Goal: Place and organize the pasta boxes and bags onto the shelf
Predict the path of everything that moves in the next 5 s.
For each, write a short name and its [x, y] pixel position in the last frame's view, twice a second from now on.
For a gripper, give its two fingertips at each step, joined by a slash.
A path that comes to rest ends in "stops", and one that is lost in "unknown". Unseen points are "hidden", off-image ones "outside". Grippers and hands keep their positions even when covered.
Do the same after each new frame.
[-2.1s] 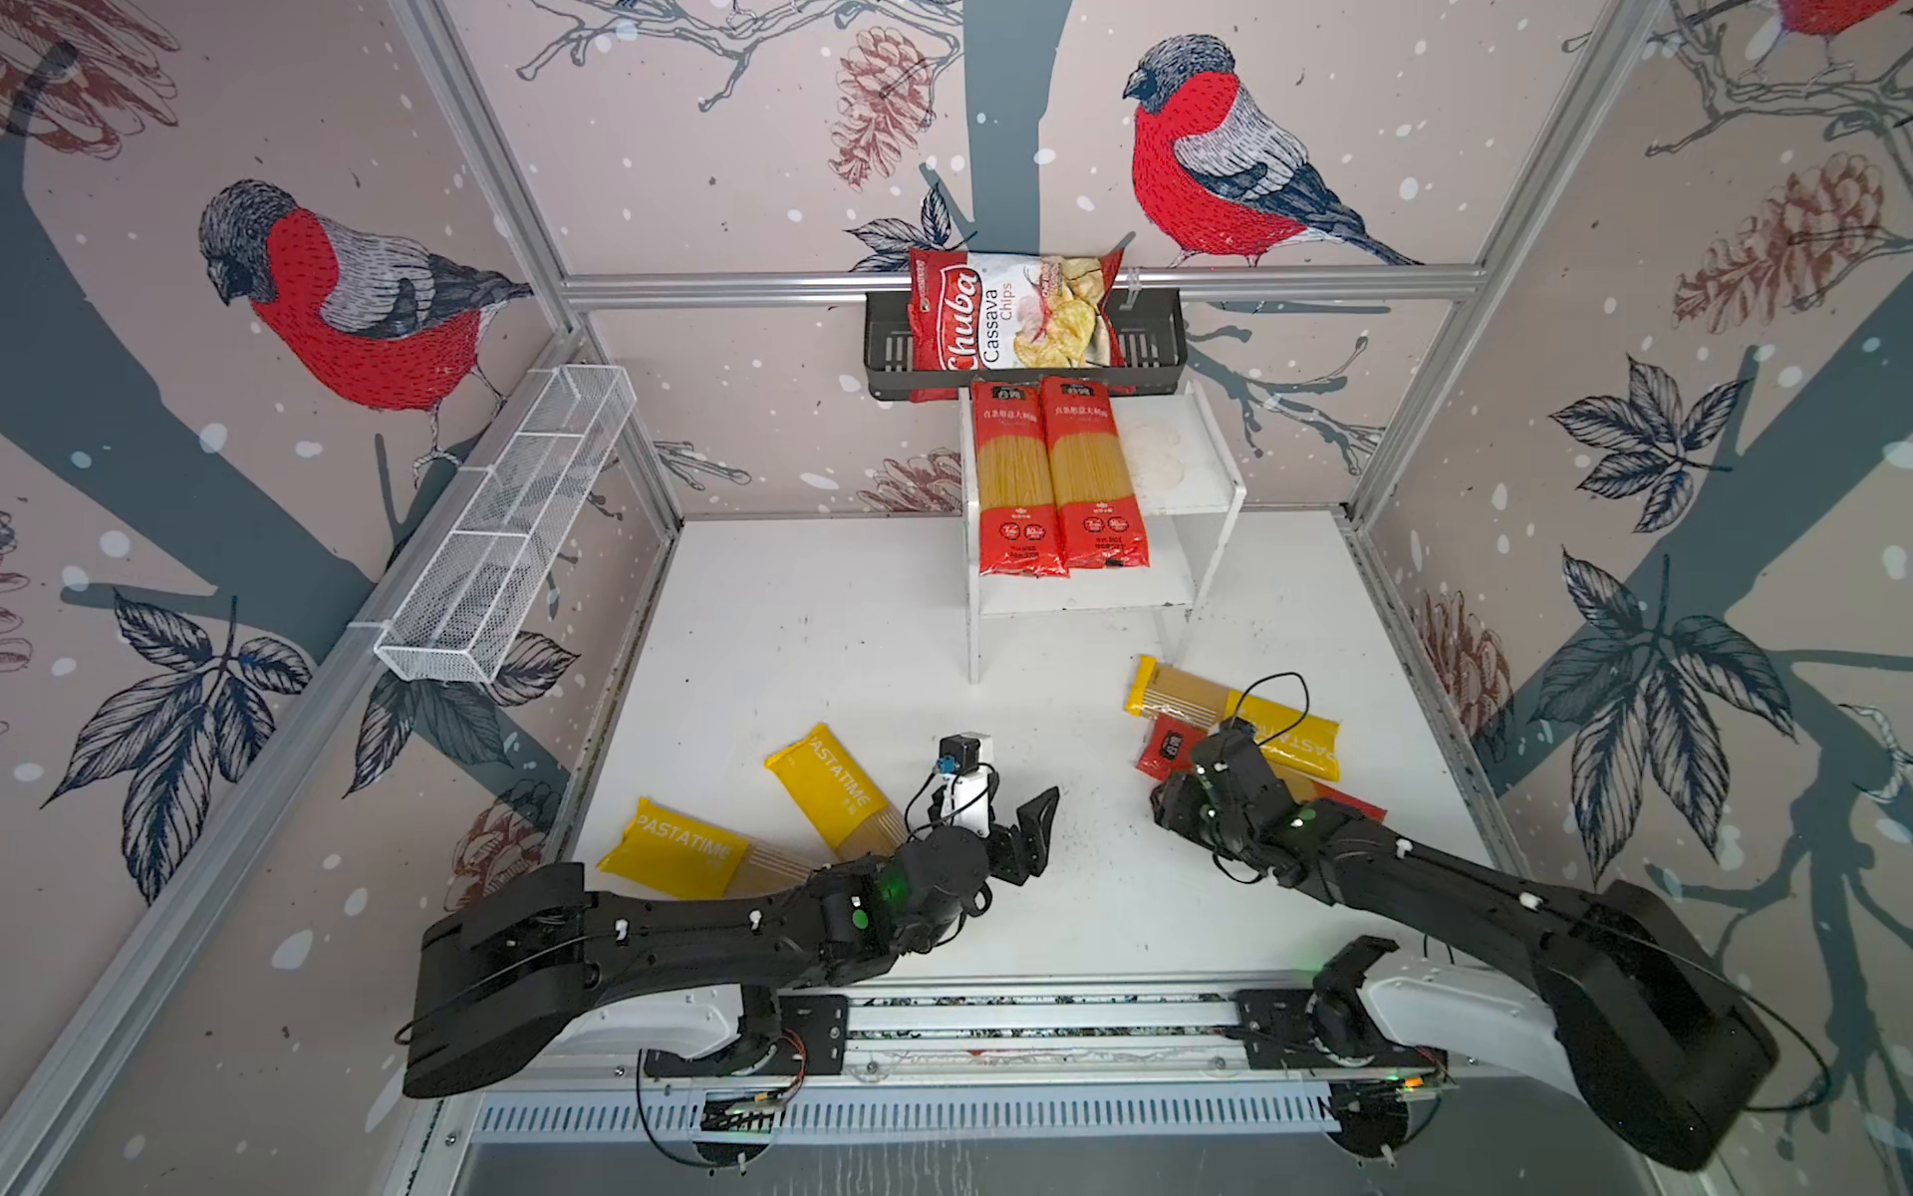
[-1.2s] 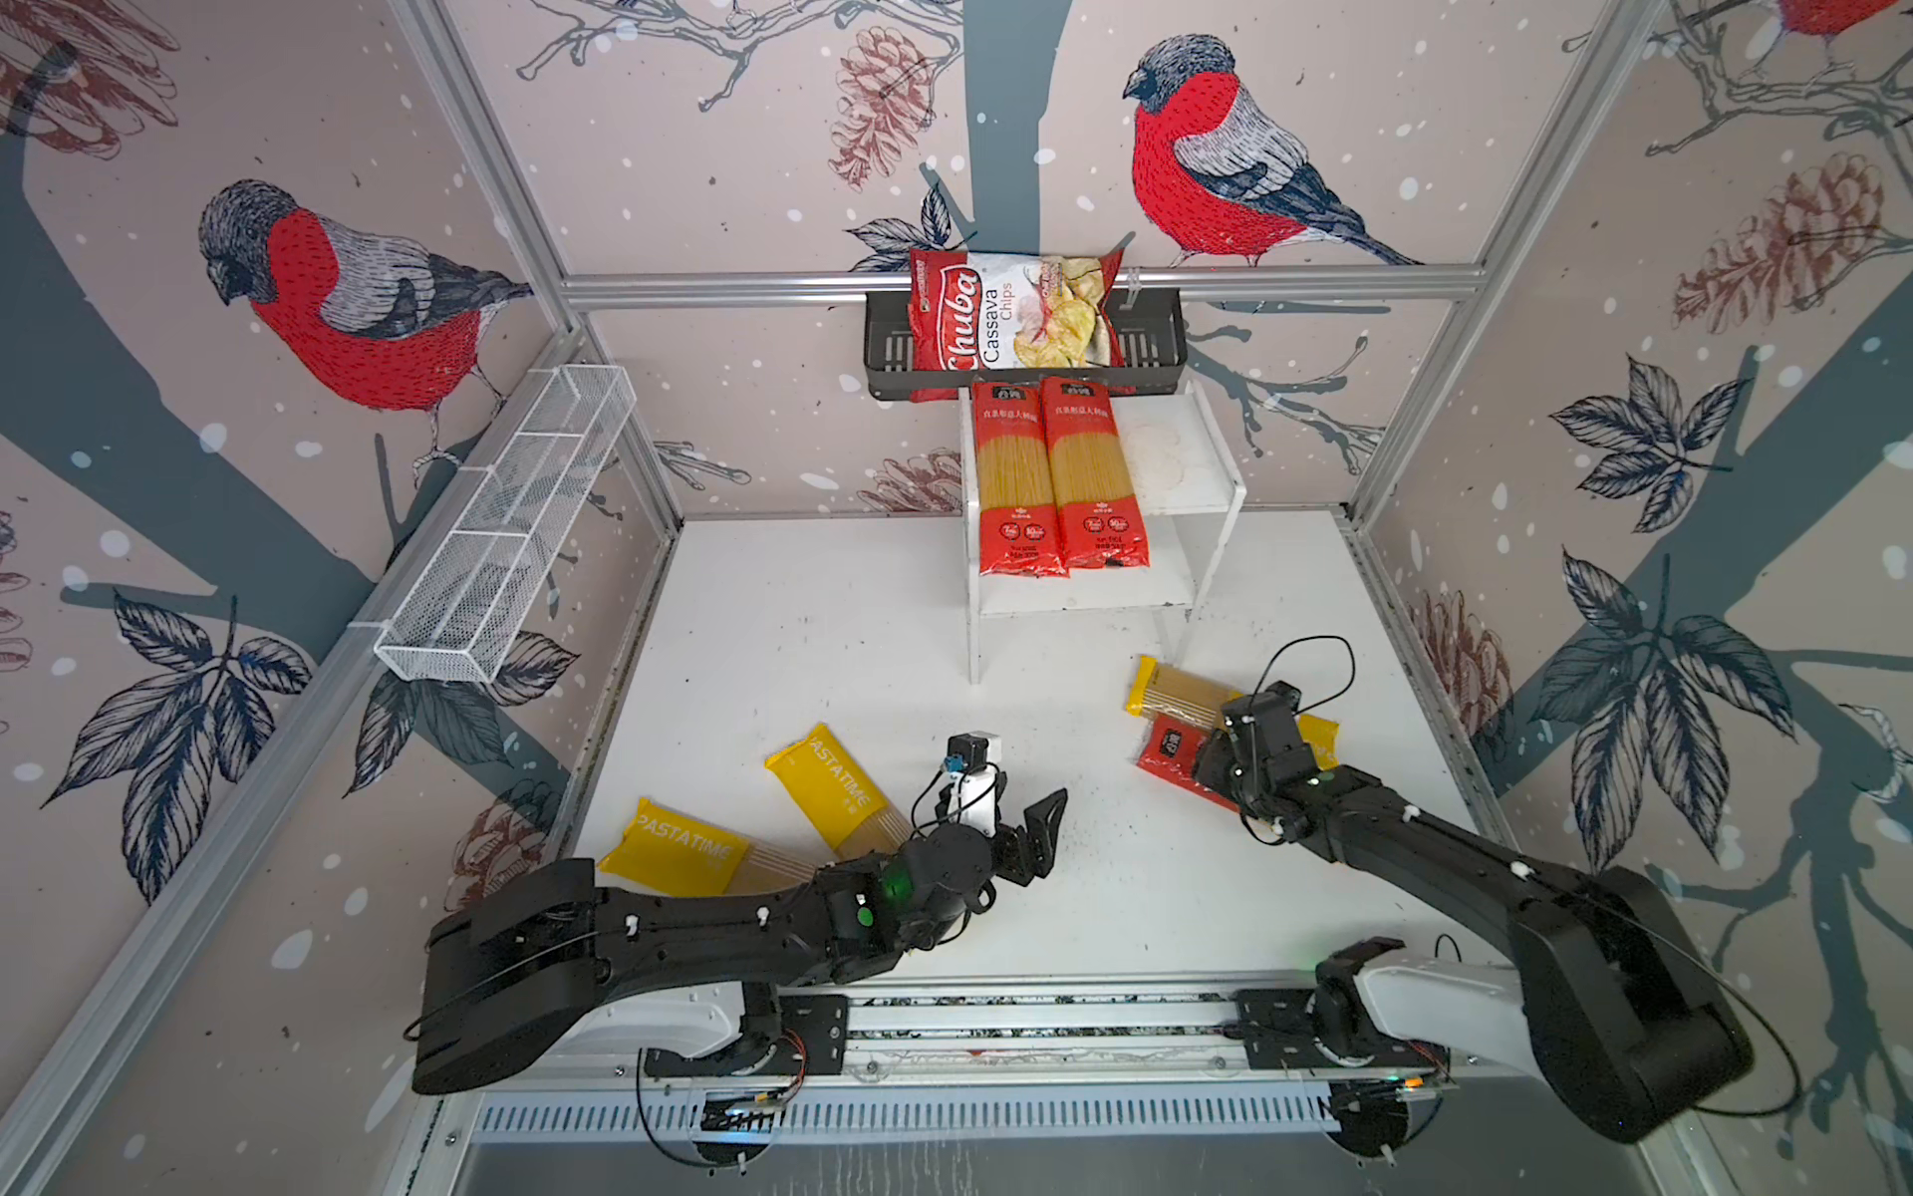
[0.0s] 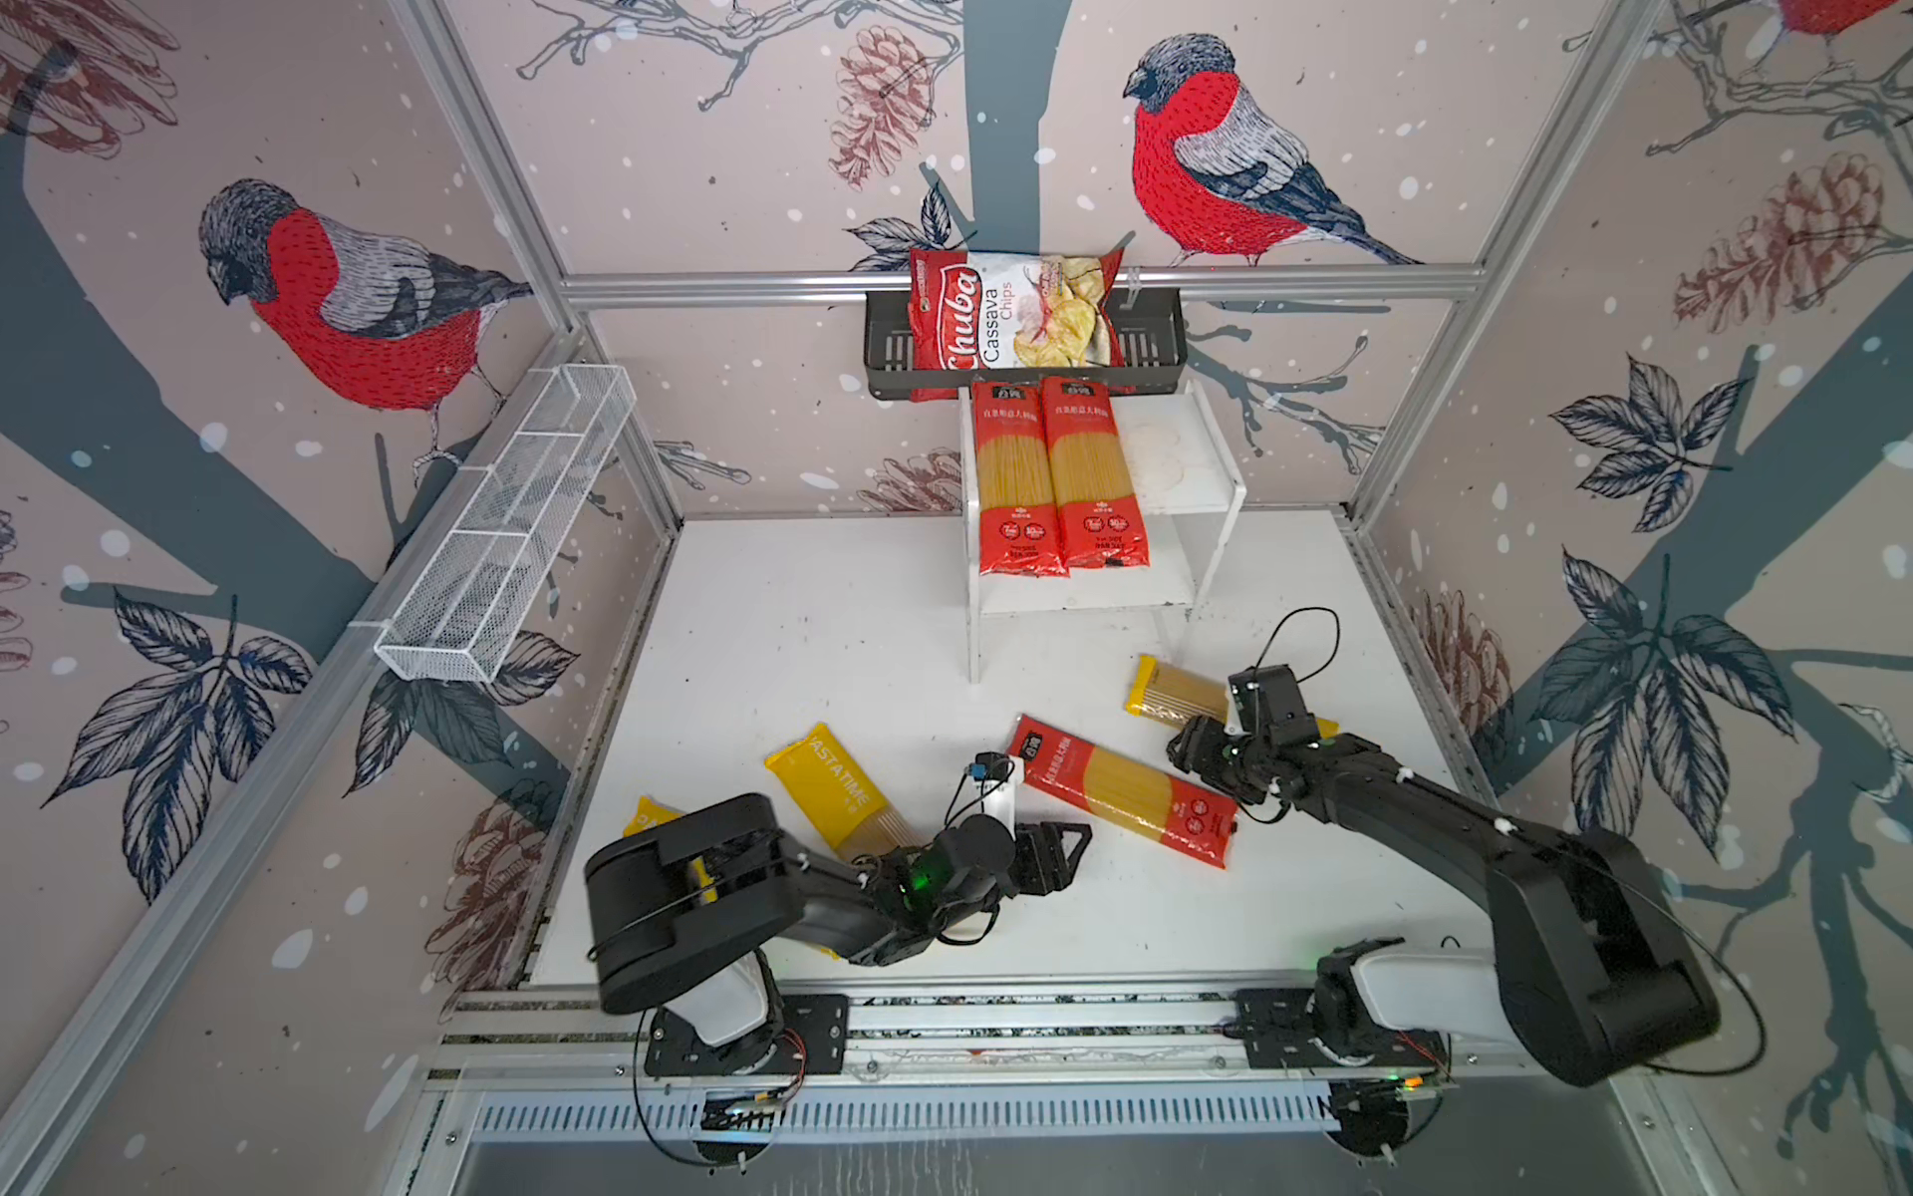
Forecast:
red spaghetti bag: [1121, 792] [1103, 807] [1068, 822] [1058, 823] [1054, 821] [1046, 801] [1027, 760] [978, 757] [967, 745] [960, 714] [943, 641]
robot's left gripper: [1049, 831]/[1088, 832] [1039, 820]/[1074, 812] [1003, 803]/[1036, 793] [1023, 843]/[1056, 835] [1025, 841]/[1034, 837] [1019, 825]/[1034, 816] [942, 740]/[970, 725] [948, 723]/[962, 717] [963, 692]/[969, 690] [933, 670]/[938, 668] [910, 583]/[917, 580]
robot's right gripper: [1167, 750]/[1205, 770] [1118, 794]/[1152, 810] [1091, 793]/[1115, 811] [1092, 821]/[1109, 831] [1053, 825]/[1065, 831] [1056, 807]/[1062, 811] [1026, 762]/[1030, 764] [978, 769]/[981, 770] [976, 754]/[980, 754] [995, 749]/[1002, 747] [1018, 746]/[1016, 747]

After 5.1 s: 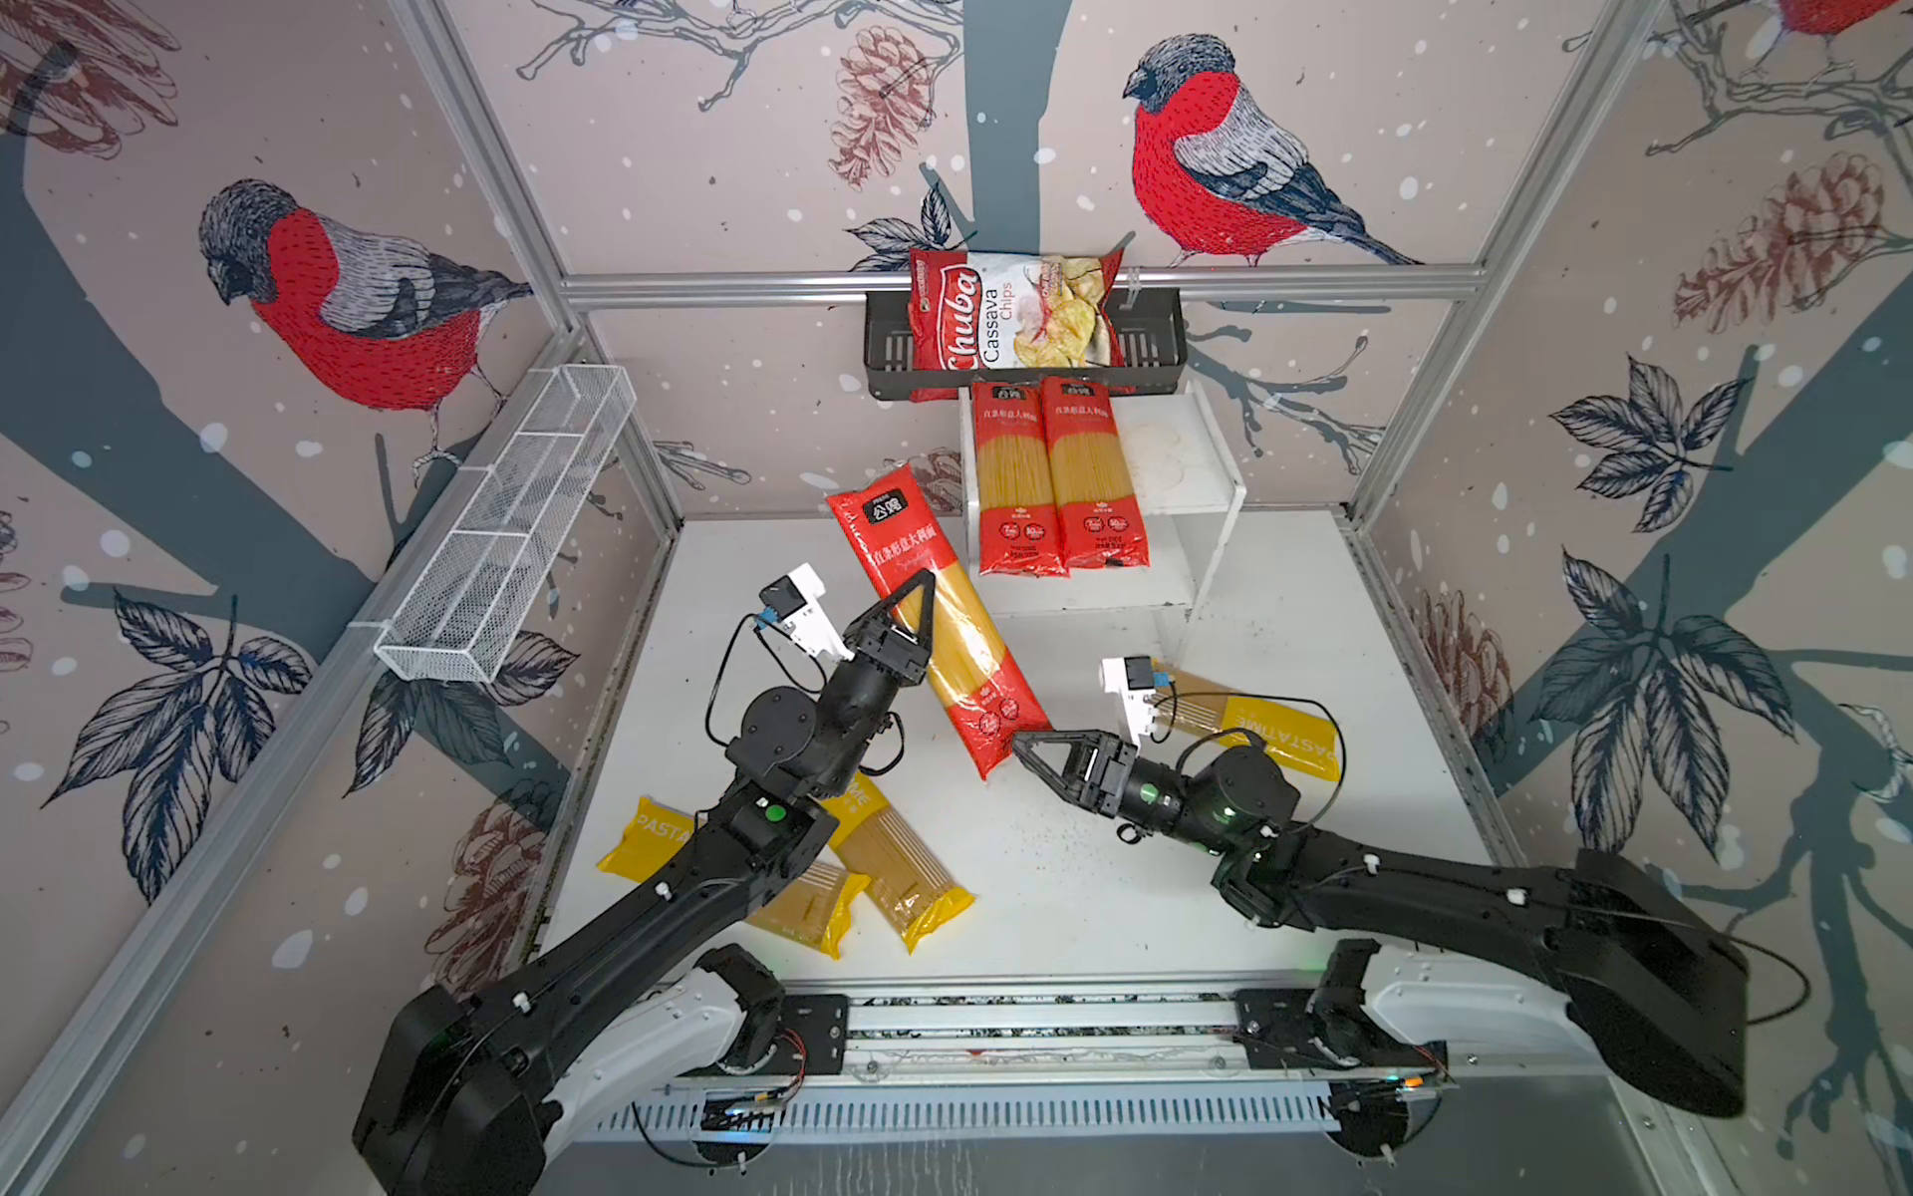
red spaghetti bag: [939, 622] [957, 600] [982, 577] [1057, 534] [1179, 488] [1185, 489] [1178, 486] [1171, 481] stops
robot's left gripper: [923, 576]/[930, 573] [943, 563]/[948, 560] [951, 547]/[962, 540] [971, 541]/[987, 536] [967, 576]/[983, 572] [965, 643]/[991, 637] [963, 644]/[990, 638] [966, 657]/[994, 652] [963, 658]/[992, 653] [961, 662]/[991, 658] [970, 698]/[1011, 696]
robot's right gripper: [1015, 738]/[1011, 739] [1019, 698]/[1010, 701] [1044, 661]/[1041, 662] [1113, 588]/[1110, 591] [1226, 543]/[1221, 548] [1214, 540]/[1210, 548] [1195, 510]/[1187, 542] [1198, 541]/[1194, 558] [1182, 528]/[1180, 536] [1211, 526]/[1204, 559] [1210, 629]/[1217, 654]

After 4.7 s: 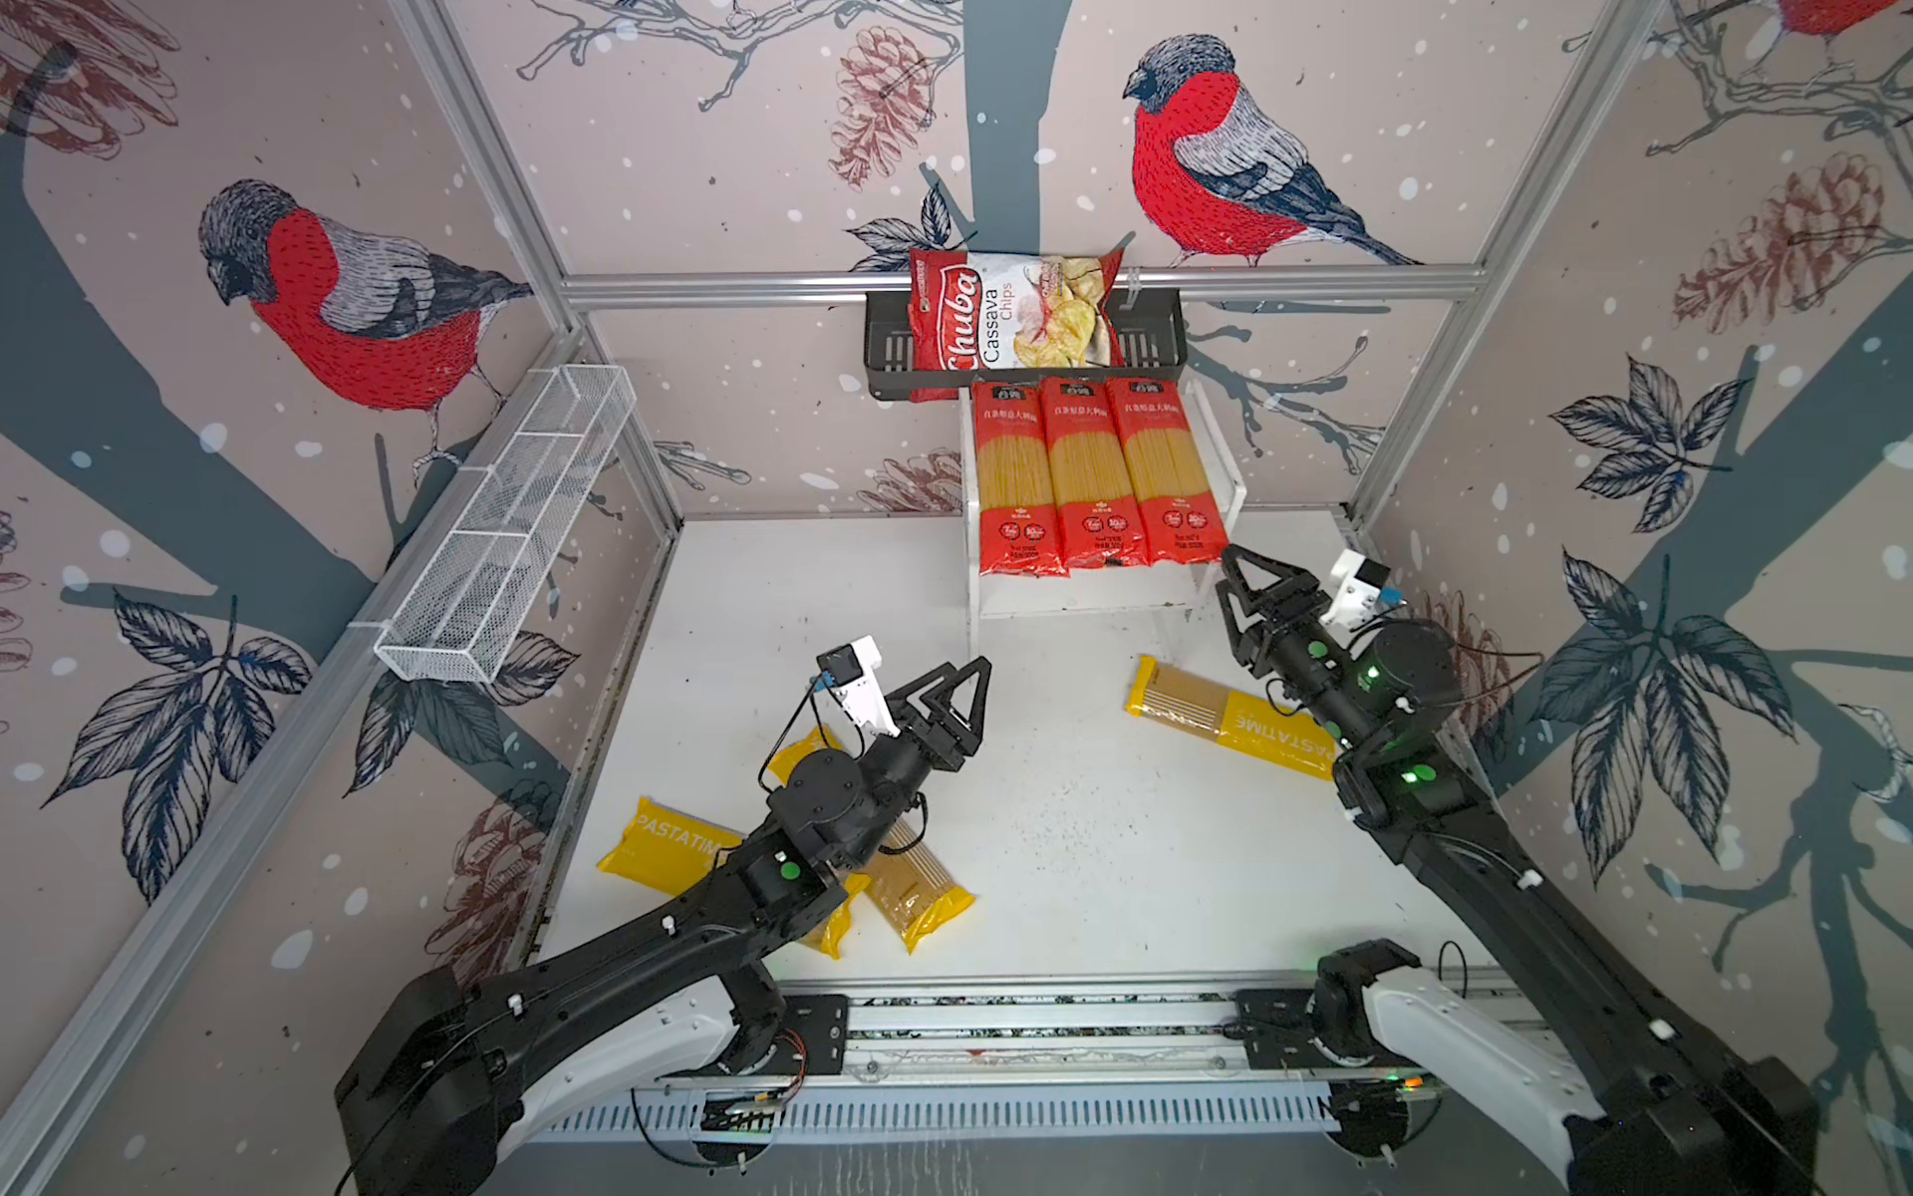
yellow spaghetti bag: [1232, 718] [1232, 718] [1232, 718] [1229, 719] [1226, 720] [1197, 727] [1150, 737] [1103, 747] [1073, 747] stops
robot's left gripper: [955, 666]/[987, 663] [998, 738]/[1042, 741] [1028, 788]/[1074, 795] [1021, 785]/[1069, 792] [1021, 785]/[1070, 793] [1036, 793]/[1082, 800] [1031, 798]/[1077, 803] [1007, 794]/[1050, 792] [984, 759]/[1026, 754] [1024, 757]/[1064, 755] [1036, 794]/[1067, 791]
robot's right gripper: [1227, 549]/[1221, 581] [1192, 693]/[1204, 714] [1233, 715]/[1262, 738] [1275, 720]/[1305, 747] [1215, 763]/[1243, 787] [1275, 684]/[1309, 719] [1254, 703]/[1287, 735] [1100, 741]/[1135, 765] [1113, 759]/[1146, 786] [1114, 749]/[1140, 774] [1074, 748]/[1089, 763]

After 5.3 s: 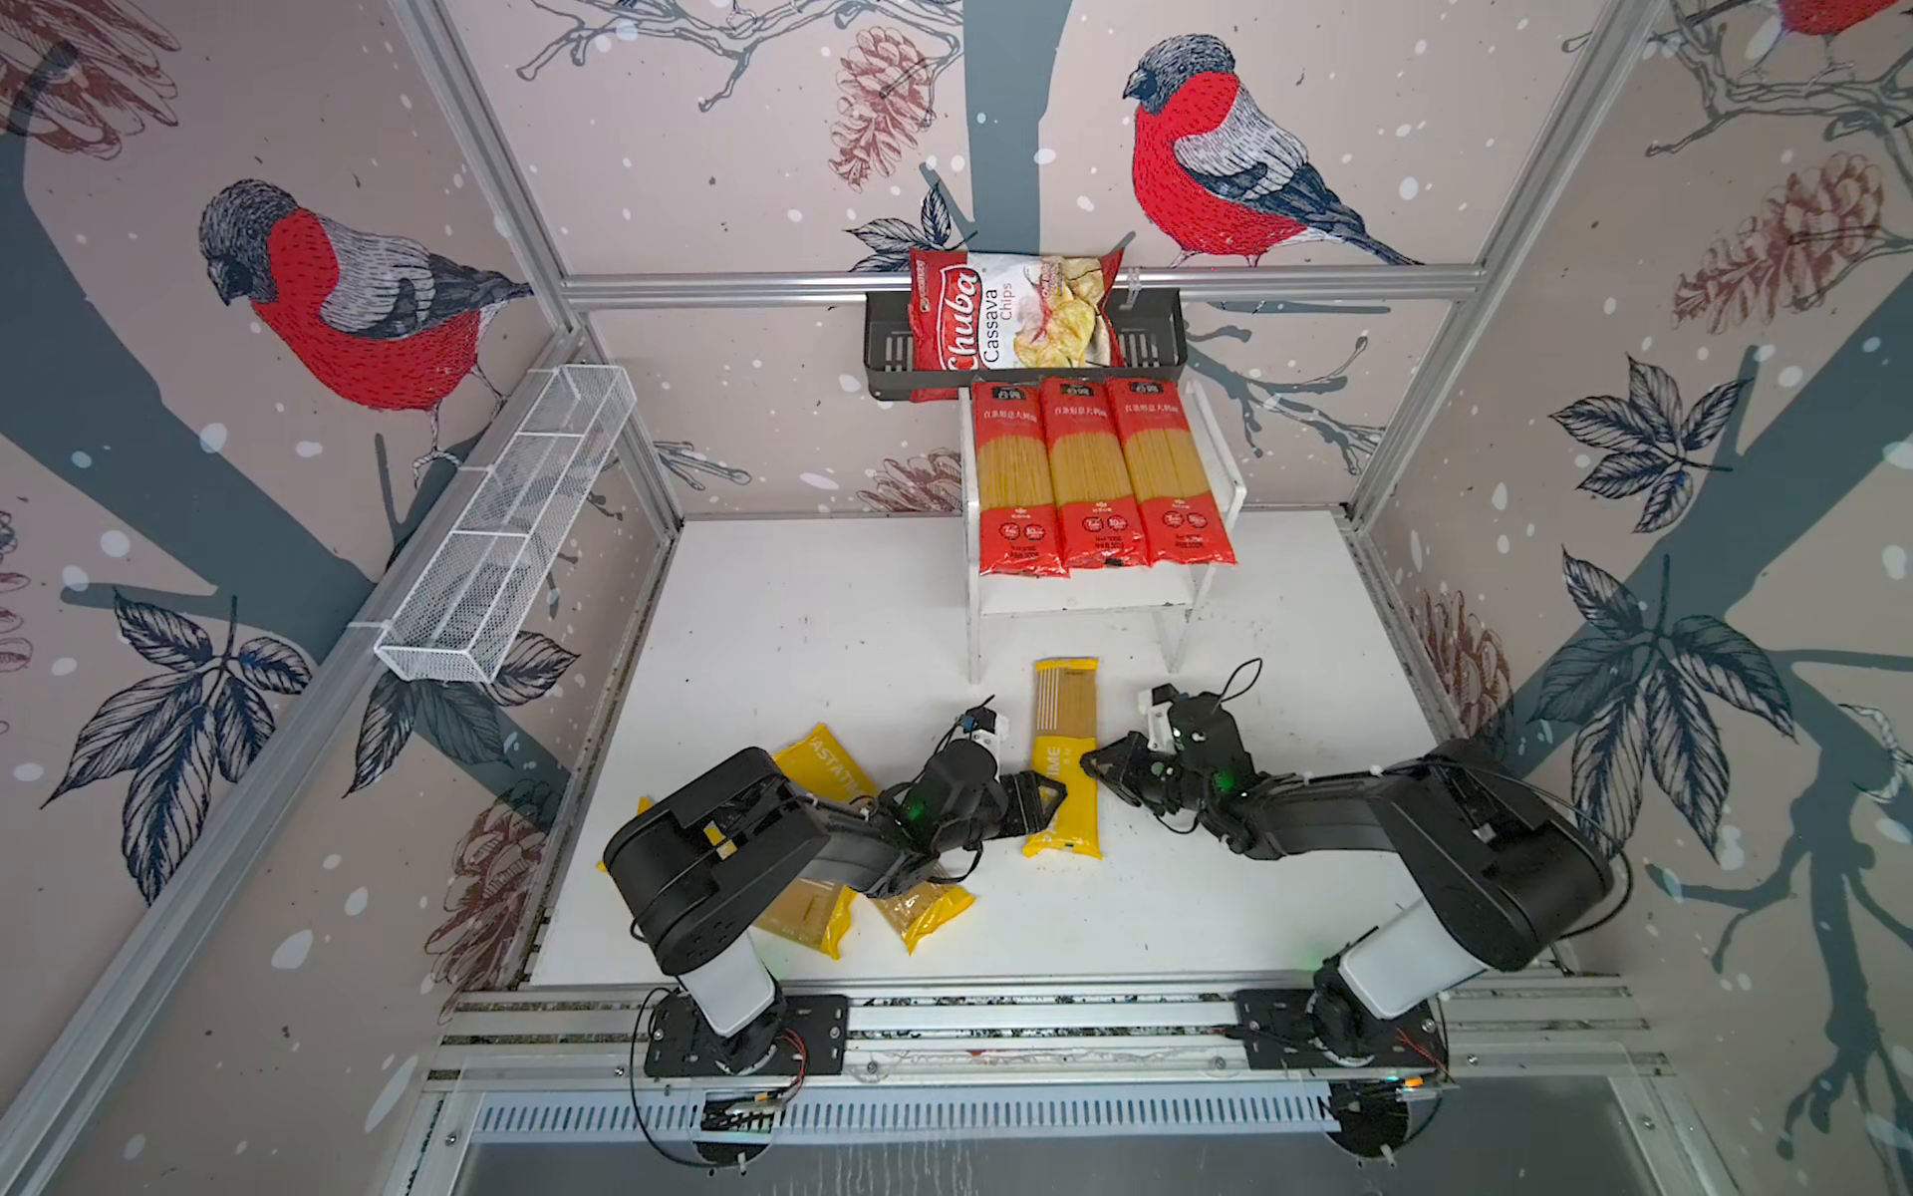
yellow spaghetti bag: [1064, 756] [1076, 756] [1054, 742] [1038, 734] [1039, 736] [1038, 734] [1036, 713] [1061, 690] [1072, 678] [1073, 662] [1065, 624]
robot's left gripper: [1036, 797]/[1066, 792] [1016, 777]/[1046, 772] [996, 761]/[1022, 751] [1020, 740]/[1029, 735] [1033, 724]/[1036, 722] [1032, 728]/[1035, 724] [1024, 703]/[1027, 698] [1056, 669]/[1059, 664] [1063, 656]/[1065, 652] [1060, 660]/[1065, 647] [996, 682]/[1000, 670]
robot's right gripper: [1082, 761]/[1087, 765] [1087, 756]/[1089, 757] [1069, 729]/[1070, 730] [1044, 738]/[1045, 738] [1054, 742]/[1055, 742] [1061, 750]/[1069, 752] [1099, 799]/[1113, 814] [1102, 767]/[1111, 786] [1095, 731]/[1100, 741] [1100, 715]/[1102, 720] [1098, 679]/[1101, 686]

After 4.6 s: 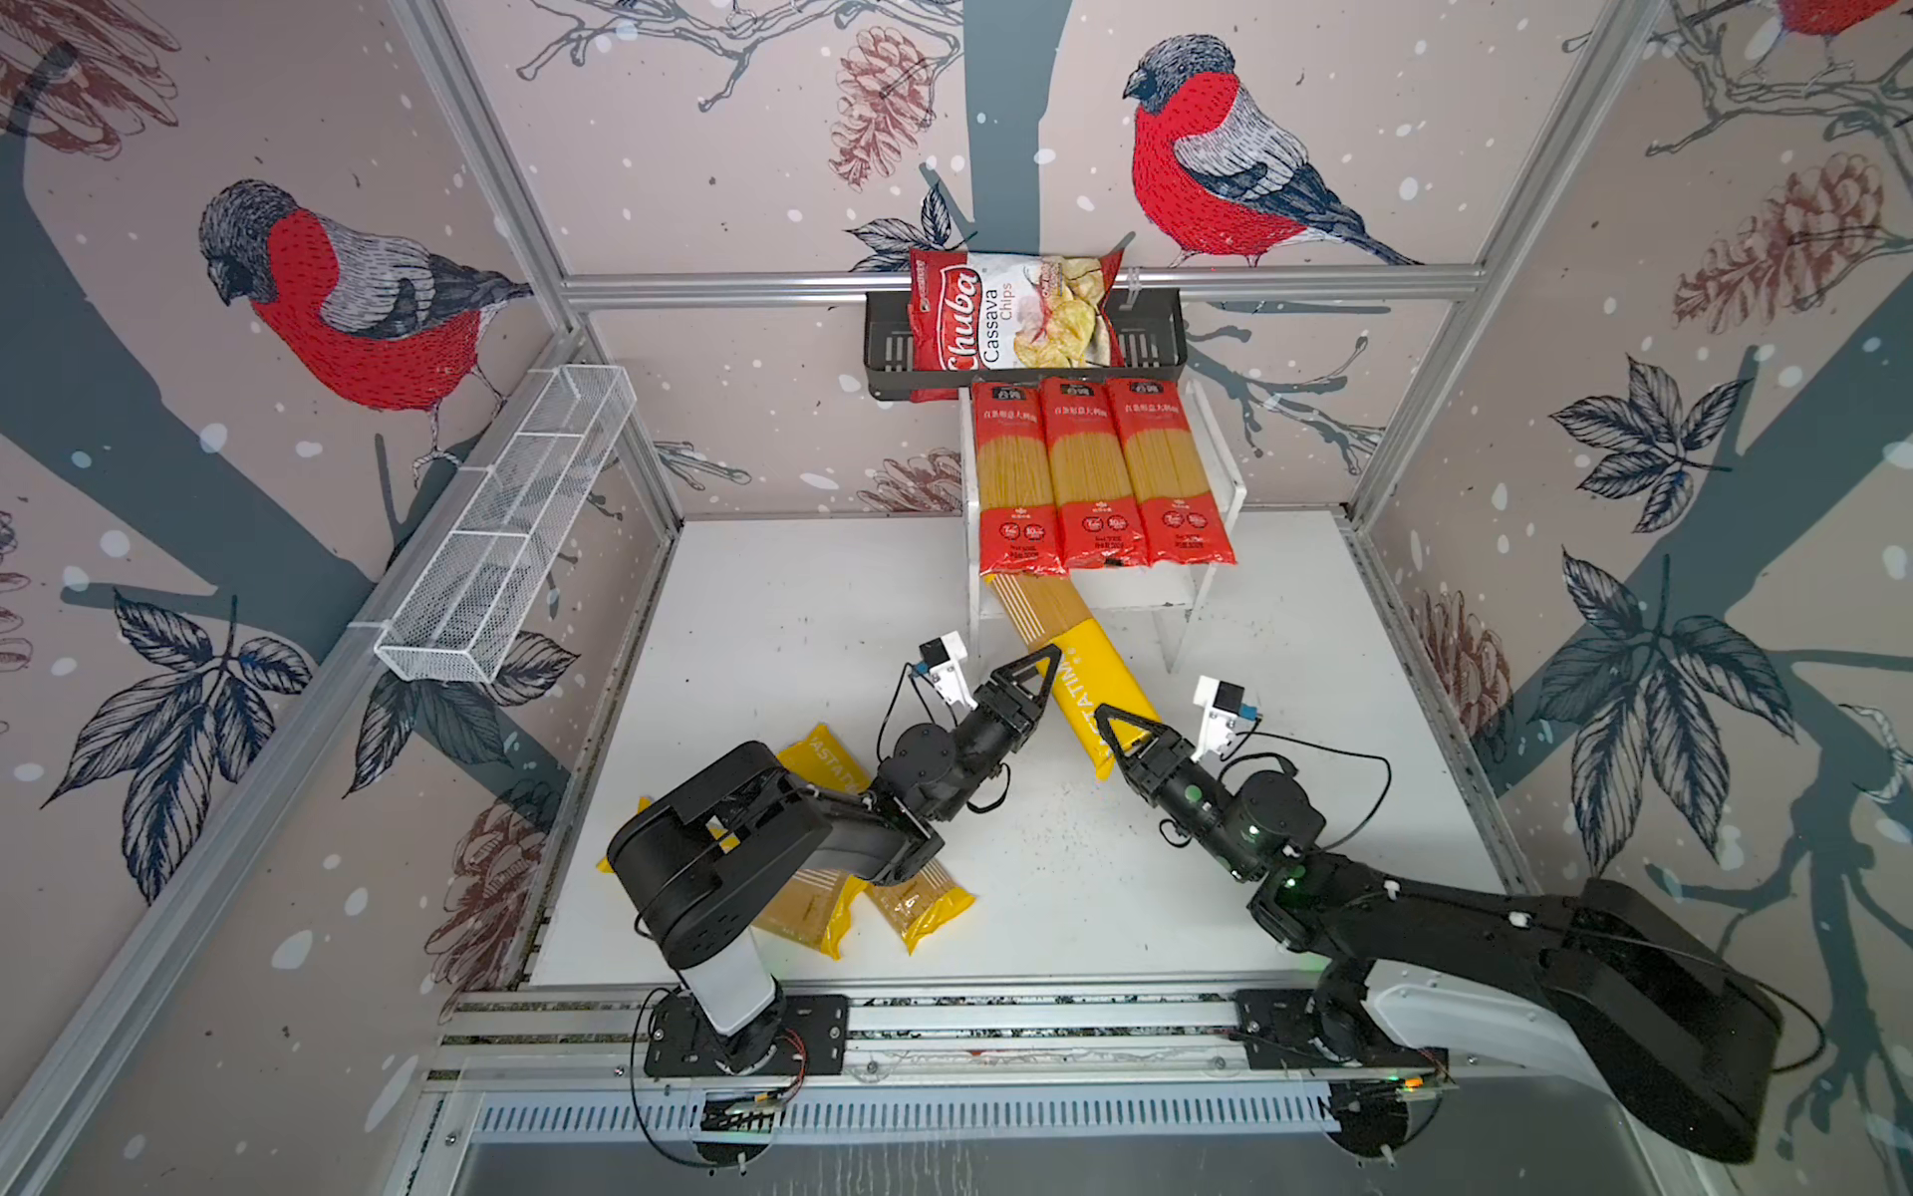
yellow spaghetti bag: [1073, 658] [1063, 615] [1047, 571] [1043, 562] [1034, 555] [1025, 552] stops
robot's left gripper: [1054, 664]/[1059, 651] [981, 682]/[986, 672] [896, 693]/[919, 684] [907, 712]/[935, 702] [907, 711]/[934, 702] [905, 715]/[932, 705] [903, 716]/[930, 705] [904, 716]/[931, 706] [904, 719]/[932, 709] [903, 706]/[937, 697] [882, 759]/[919, 749]
robot's right gripper: [1101, 708]/[1103, 712] [1091, 668]/[1094, 675] [1047, 612]/[1046, 633] [1068, 625]/[1066, 655] [1037, 620]/[1037, 628] [1019, 609]/[1019, 617] [1024, 611]/[1023, 629] [1020, 612]/[1020, 619] [1023, 612]/[1023, 619] [1039, 647]/[1040, 666] [968, 779]/[986, 787]

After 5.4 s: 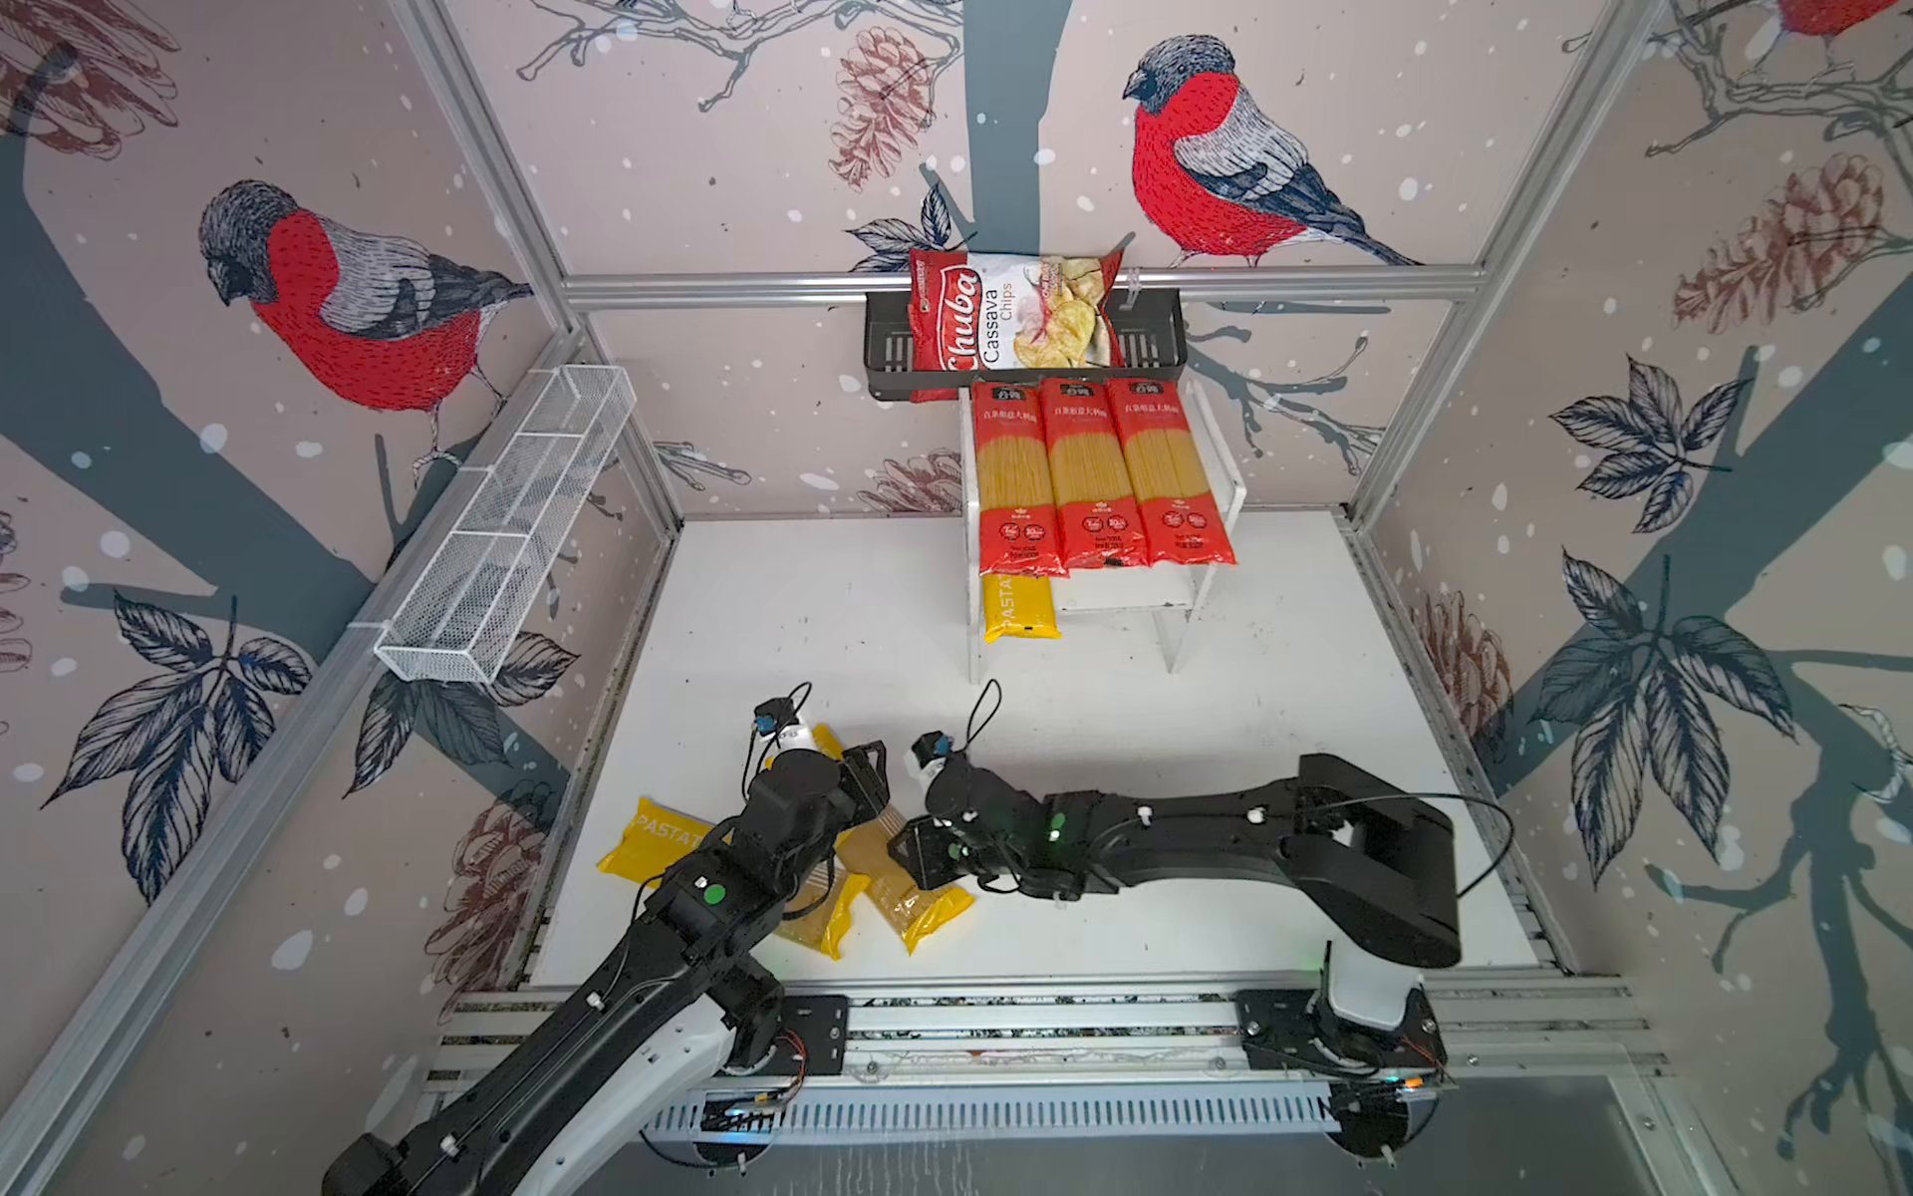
yellow spaghetti bag: [870, 834] [902, 821] [930, 811] [933, 814] [941, 817] [982, 821] [992, 817] [990, 818] [995, 813] [1020, 782] [1022, 765]
robot's left gripper: [843, 762]/[881, 746] [839, 764]/[878, 749] [897, 775]/[935, 766] [942, 829]/[980, 822] [915, 862]/[950, 847] [955, 814]/[992, 803] [931, 831]/[966, 820] [949, 840]/[963, 834] [949, 807]/[963, 802] [929, 773]/[957, 767] [948, 752]/[978, 753]
robot's right gripper: [888, 850]/[905, 844] [888, 851]/[902, 845] [980, 837]/[996, 833] [1006, 785]/[1027, 784] [1002, 826]/[1022, 824] [1019, 863]/[1038, 862] [1028, 809]/[1049, 814] [988, 816]/[999, 818] [997, 807]/[1000, 808] [1020, 783]/[1022, 782] [1023, 769]/[1025, 768]

